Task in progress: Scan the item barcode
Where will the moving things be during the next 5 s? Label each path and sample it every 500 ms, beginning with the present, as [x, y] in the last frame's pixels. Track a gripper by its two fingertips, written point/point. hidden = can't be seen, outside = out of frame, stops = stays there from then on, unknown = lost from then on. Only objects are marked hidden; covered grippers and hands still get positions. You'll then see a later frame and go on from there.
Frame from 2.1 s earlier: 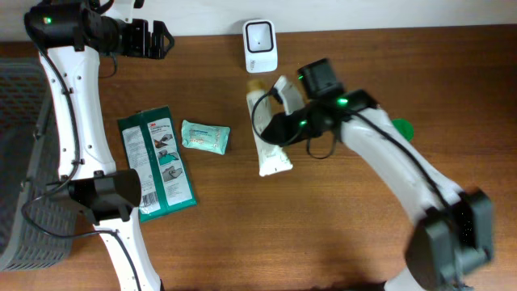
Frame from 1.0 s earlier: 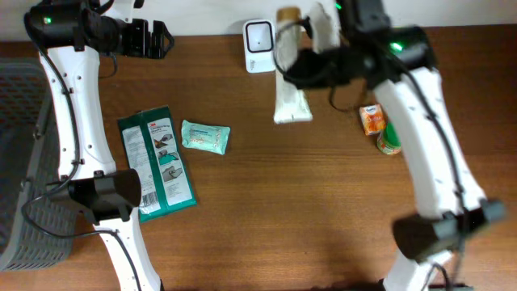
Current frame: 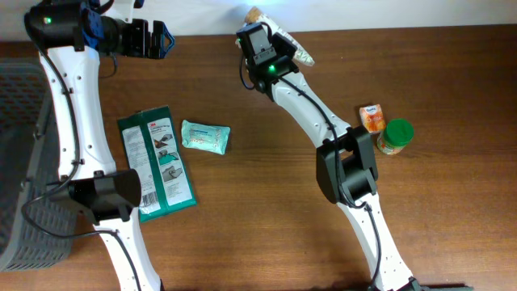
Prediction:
white tube with gold cap: [279, 36] [275, 45] [295, 56] [350, 72] [362, 111] [371, 135] stops
small mint-green wipes packet: [205, 137] [205, 137] [205, 137] [205, 137] [205, 137] [205, 137] [205, 137] [205, 137] [205, 137] [215, 142] [229, 148]
robot's right gripper: [288, 47]/[289, 47] [281, 48]/[281, 48] [278, 51]/[279, 51] [345, 82]/[345, 82] [344, 134]/[345, 134] [362, 141]/[381, 141] [314, 95]/[332, 96] [222, 122]/[241, 126] [211, 131]/[230, 137] [214, 139]/[215, 140] [246, 141]/[246, 141]

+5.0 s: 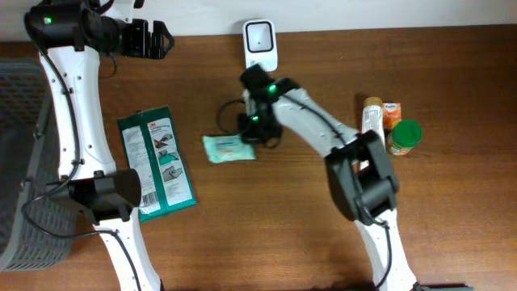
small mint-green wipes packet: [229, 148] [234, 148] [236, 149] [267, 169] [276, 173] [276, 172] [272, 171] [267, 167] stops
robot's right gripper: [246, 141]/[246, 141] [267, 127]/[276, 126] [208, 132]/[221, 131] [242, 162]/[255, 160] [294, 146]/[309, 146] [297, 179]/[305, 178] [288, 160]/[291, 160] [283, 127]/[289, 127] [293, 127]/[300, 128] [286, 145]/[295, 145] [279, 156]/[298, 157]

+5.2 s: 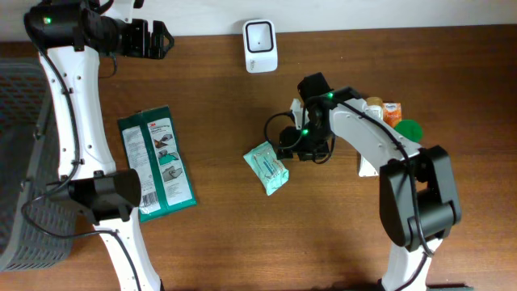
small mint-green wipes packet: [267, 167] [267, 167] [267, 167] [267, 167] [261, 173] [262, 170] [299, 161] [316, 158] stops
robot's right gripper: [277, 157]/[296, 158] [276, 159]/[294, 160] [276, 159]/[294, 160] [271, 163]/[290, 164] [263, 172]/[276, 174] [269, 167]/[269, 167] [300, 145]/[301, 145] [313, 143]/[328, 143] [313, 149]/[336, 154] [306, 156]/[330, 161] [323, 145]/[348, 152]

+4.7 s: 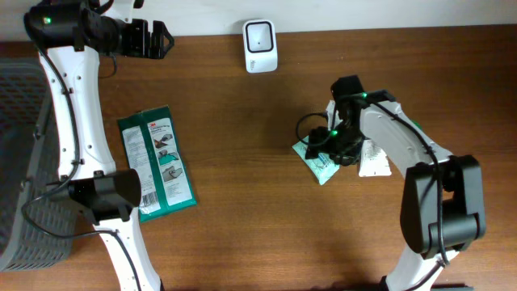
small mint-green wipes packet: [317, 157] [317, 157] [314, 156] [311, 152] [313, 130] [304, 127] [296, 131] [292, 133] [285, 135] [281, 137] [281, 137]
robot's right gripper: [308, 156]/[332, 162] [319, 151]/[344, 157] [316, 159]/[329, 164] [325, 158]/[325, 158] [325, 131]/[325, 131] [287, 150]/[298, 143] [273, 136]/[280, 134] [294, 126]/[294, 126] [269, 149]/[269, 149] [272, 140]/[273, 139] [308, 119]/[326, 121]

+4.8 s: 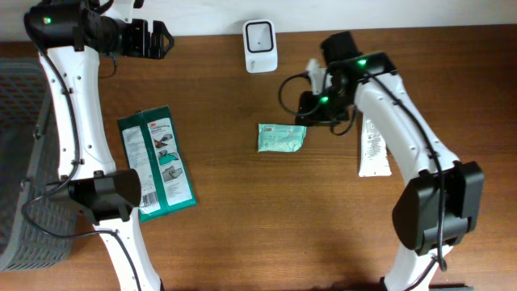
small mint-green wipes packet: [281, 137] [281, 137] [276, 139] [272, 141] [269, 119] [271, 60] [271, 14] [269, 17] [269, 20] [279, 39] [304, 95]
robot's right gripper: [297, 122]/[310, 122] [305, 131]/[322, 134] [293, 131]/[308, 138] [284, 137]/[285, 137] [288, 113]/[288, 113] [306, 96]/[307, 96] [279, 17]/[280, 16] [270, 18]/[271, 18] [269, 18]/[269, 18] [274, 21]/[274, 21] [333, 102]/[334, 102]

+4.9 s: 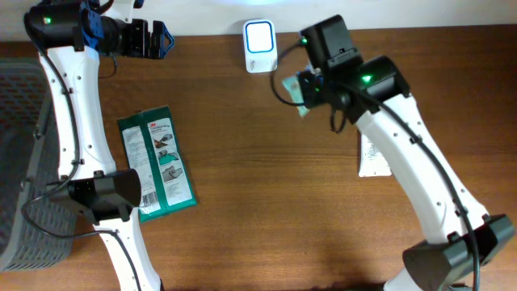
small mint-green wipes packet: [301, 91] [314, 111] [327, 131] [339, 151] stops
flat green and white 3M package: [157, 162] [157, 162] [157, 162] [157, 162] [157, 162] [157, 162] [157, 162] [157, 162] [157, 162] [161, 162] [189, 158]
robot's left gripper: [132, 37]/[171, 40] [132, 37]/[171, 40] [132, 37]/[171, 40] [132, 37]/[171, 40] [132, 37]/[171, 40] [144, 47]/[158, 48] [131, 82]/[131, 82] [154, 91]/[154, 91] [157, 124]/[157, 124] [150, 148]/[150, 148] [195, 147]/[195, 147]
robot's right gripper: [320, 87]/[321, 87] [353, 139]/[353, 139] [345, 129]/[365, 127] [249, 126]/[265, 123] [257, 129]/[275, 128] [260, 129]/[279, 128] [259, 130]/[282, 128] [264, 127]/[287, 127] [267, 128]/[290, 128] stops

